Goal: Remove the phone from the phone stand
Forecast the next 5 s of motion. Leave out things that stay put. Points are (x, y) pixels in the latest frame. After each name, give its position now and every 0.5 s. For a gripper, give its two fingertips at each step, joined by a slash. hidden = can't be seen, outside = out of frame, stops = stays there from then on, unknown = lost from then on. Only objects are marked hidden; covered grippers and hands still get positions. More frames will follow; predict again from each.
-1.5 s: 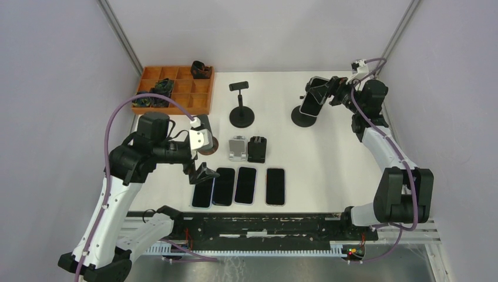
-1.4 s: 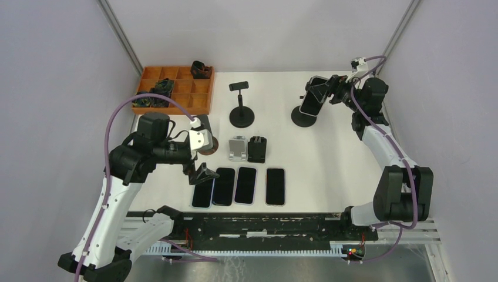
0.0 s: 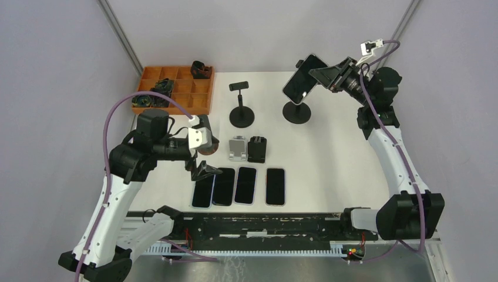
black smartphone: (304, 79) (273, 108) (240, 149) (226, 161) (225, 167) (224, 173) (222, 176) (221, 176) (235, 146) (269, 93) (297, 164)
black clamp phone stand with round base: (298, 100) (259, 127) (229, 171) (220, 177) (218, 177) (215, 182) (214, 184) (214, 182) (212, 184) (206, 193) (207, 189)
robot's left gripper: (219, 143)/(223, 170) (227, 121)/(234, 147) (231, 122)/(235, 149) (229, 145)/(229, 157) (228, 151)/(228, 160) (227, 159)/(226, 168) (226, 163)/(225, 172) (226, 161)/(224, 171) (224, 164)/(223, 174) (217, 179)/(215, 189) (216, 176)/(214, 185)
robot's right gripper: (311, 71)/(314, 71) (276, 98)/(276, 97) (238, 137)/(237, 135) (225, 144)/(224, 141) (225, 148)/(225, 137) (229, 150)/(226, 130) (217, 157)/(216, 154) (214, 153)/(213, 151) (220, 131)/(220, 130) (283, 60)/(283, 57) (296, 147)/(298, 147)

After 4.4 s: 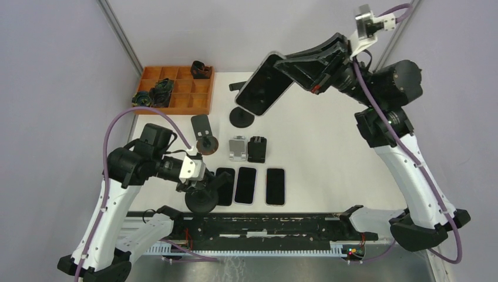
black smartphone: (265, 83) (297, 161) (296, 175) stops
black clamp phone stand with round base: (205, 193) (207, 189) (209, 189) (209, 188) (210, 187) (211, 187) (211, 187) (215, 186) (240, 172) (278, 115) (287, 114)
robot's left gripper: (217, 179)/(215, 189) (216, 176)/(214, 185) (217, 174)/(215, 184) (218, 173)/(216, 183) (219, 172)/(217, 182) (222, 170)/(220, 179) (222, 171)/(220, 180) (222, 170)/(219, 179) (221, 147)/(219, 177) (215, 130)/(222, 156) (210, 130)/(221, 152)
robot's right gripper: (277, 60)/(278, 57) (295, 141)/(296, 141) (295, 157)/(296, 157) (295, 161)/(306, 160) (269, 132)/(284, 123) (234, 169)/(232, 148) (220, 177)/(219, 163) (220, 170)/(220, 166) (235, 150)/(236, 146) (280, 88)/(284, 86) (291, 92)/(294, 92)

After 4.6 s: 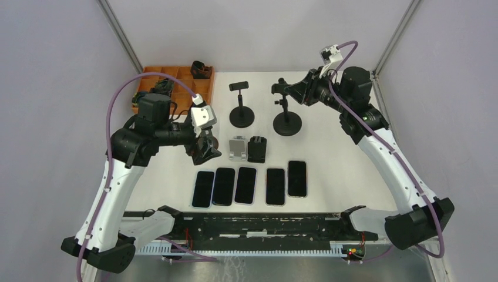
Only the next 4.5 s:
robot's left gripper: (213, 128)/(222, 153) (210, 130)/(221, 152) (208, 127)/(221, 148) (177, 112)/(195, 123) (181, 128)/(198, 133) (181, 126)/(198, 130) (178, 130)/(197, 133) (179, 132)/(197, 135) stops
robot's right gripper: (286, 88)/(290, 86) (290, 93)/(294, 92) (292, 97)/(299, 95) (308, 92)/(329, 88) (342, 129)/(365, 137) (351, 148)/(373, 156) (352, 140)/(374, 149) (350, 134)/(374, 143) (344, 134)/(368, 139) (341, 135)/(365, 138)

